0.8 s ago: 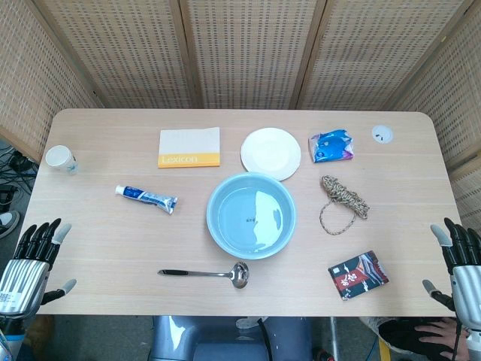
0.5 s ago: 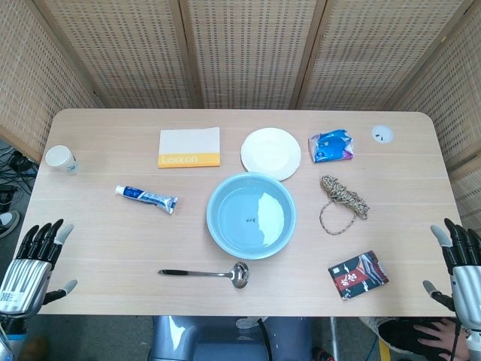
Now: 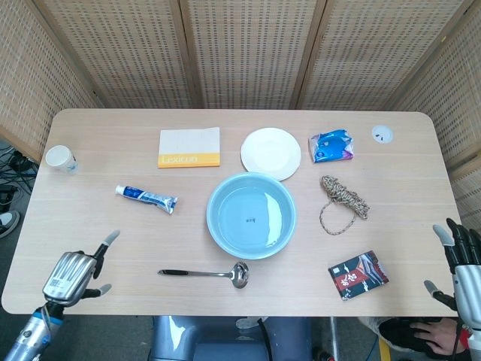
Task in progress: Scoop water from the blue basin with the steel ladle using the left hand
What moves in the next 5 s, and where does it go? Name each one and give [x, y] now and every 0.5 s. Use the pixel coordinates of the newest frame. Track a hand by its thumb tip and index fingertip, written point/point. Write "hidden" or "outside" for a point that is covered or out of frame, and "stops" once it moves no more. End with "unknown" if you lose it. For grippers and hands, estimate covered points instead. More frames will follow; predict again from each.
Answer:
steel ladle with black handle: [207, 275] [207, 275] [207, 275] [207, 275] [207, 275] [207, 275] [207, 278] [201, 271] [195, 264] [203, 242] [224, 221]
left robot hand: [110, 286]/[118, 232] [148, 292]/[159, 265] [178, 281]/[186, 265] [178, 279]/[185, 265] [183, 278]/[187, 269] [183, 278]/[188, 269] [184, 276]/[188, 268] [178, 267]/[181, 259] [169, 256]/[173, 249] [173, 233]/[177, 224] [192, 213]/[196, 206]
right robot hand: [425, 282]/[434, 226] [427, 281]/[434, 224] [426, 280]/[435, 223] [425, 281]/[434, 223] [426, 281]/[434, 224] [426, 281]/[434, 224] [425, 281]/[433, 224] [424, 281]/[432, 224] [423, 280]/[430, 224] [424, 277]/[432, 221] [432, 273]/[443, 216]

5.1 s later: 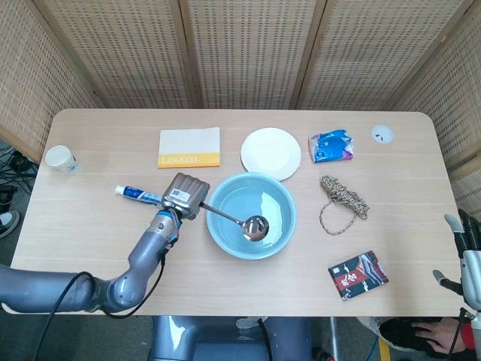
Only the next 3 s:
steel ladle with black handle: [228, 217] [245, 215] [243, 215] [244, 214] [243, 208] [238, 202] [233, 196]
left robot hand: [197, 210]/[201, 203] [219, 207]/[223, 200] [222, 208]/[226, 202] [224, 207]/[228, 201] [223, 201]/[227, 195] [218, 195]/[222, 188] [214, 188]/[218, 181]
right robot hand: [434, 272]/[446, 215] [440, 272]/[453, 216] [441, 271]/[456, 215] [441, 270]/[455, 214] [438, 271]/[451, 215] stops

